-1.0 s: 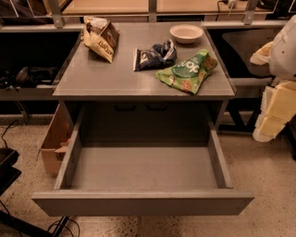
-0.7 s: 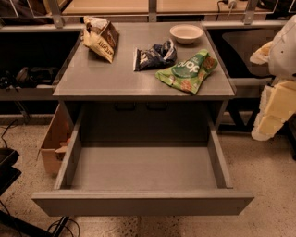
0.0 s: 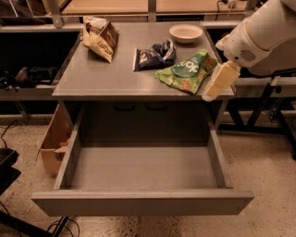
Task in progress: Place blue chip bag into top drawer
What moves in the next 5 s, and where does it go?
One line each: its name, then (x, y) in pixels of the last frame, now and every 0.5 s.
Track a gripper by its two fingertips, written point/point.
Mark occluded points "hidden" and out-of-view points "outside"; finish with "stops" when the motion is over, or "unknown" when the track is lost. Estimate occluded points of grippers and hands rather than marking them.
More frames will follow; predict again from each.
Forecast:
blue chip bag: (155, 56) (155, 56) (155, 56) (155, 56) (155, 56) (154, 57) (150, 59) (145, 52) (140, 45) (138, 38) (133, 35)
robot gripper: (206, 98)/(217, 45) (185, 84)/(200, 37) (179, 79)/(195, 33) (169, 75)/(186, 31) (160, 69)/(175, 31) (149, 68)/(164, 35) (143, 66)/(151, 48) (140, 56)/(146, 41) (137, 47)/(141, 34) (135, 39)/(139, 25) (131, 36)/(134, 19)

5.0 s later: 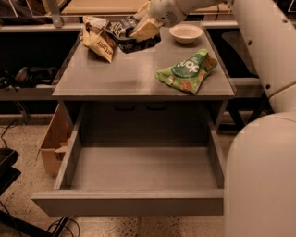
blue chip bag: (133, 35) (133, 36) (131, 37) (135, 40) (140, 64) (146, 100) (150, 127) (153, 149) (156, 172) (156, 175) (157, 178)
robot gripper: (131, 36)/(134, 19) (132, 38)/(133, 19) (131, 39)/(132, 20) (136, 42)/(137, 21) (141, 67)/(142, 46) (145, 103)/(148, 83) (148, 130)/(151, 111) (150, 153)/(154, 135) (152, 175)/(156, 159) (155, 183)/(160, 150) (159, 191)/(163, 142)

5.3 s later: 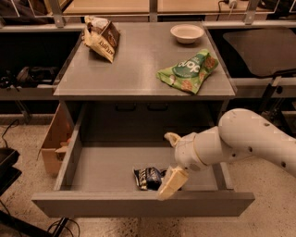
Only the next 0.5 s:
robot gripper: (161, 197)/(166, 136) (200, 178)/(207, 100)

